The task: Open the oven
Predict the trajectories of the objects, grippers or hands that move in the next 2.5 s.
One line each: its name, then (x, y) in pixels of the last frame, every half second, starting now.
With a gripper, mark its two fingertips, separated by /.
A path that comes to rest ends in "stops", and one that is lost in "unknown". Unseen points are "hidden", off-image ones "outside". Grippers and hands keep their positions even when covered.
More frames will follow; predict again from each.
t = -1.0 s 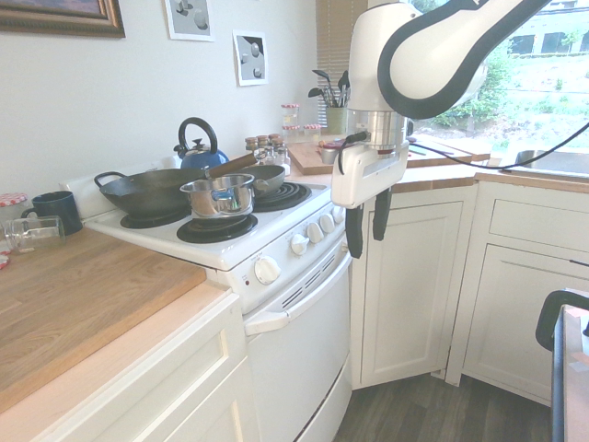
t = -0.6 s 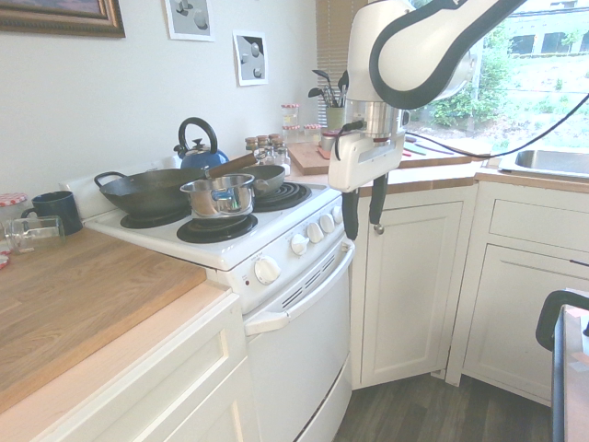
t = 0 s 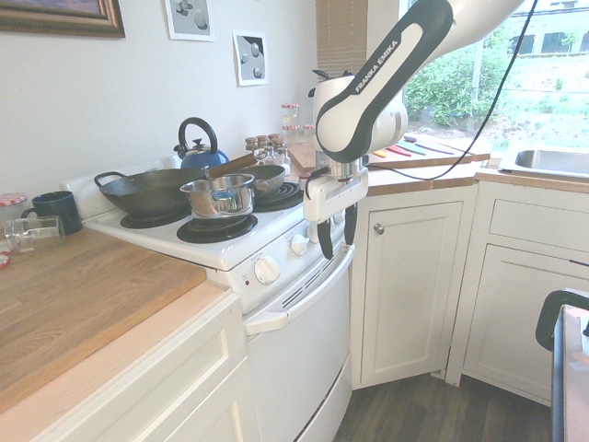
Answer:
robot gripper: (329, 258)/(350, 244) (329, 292)/(341, 275) (332, 294)/(341, 276) (304, 291)/(320, 275) (303, 303)/(322, 287) (307, 308)/(327, 292)

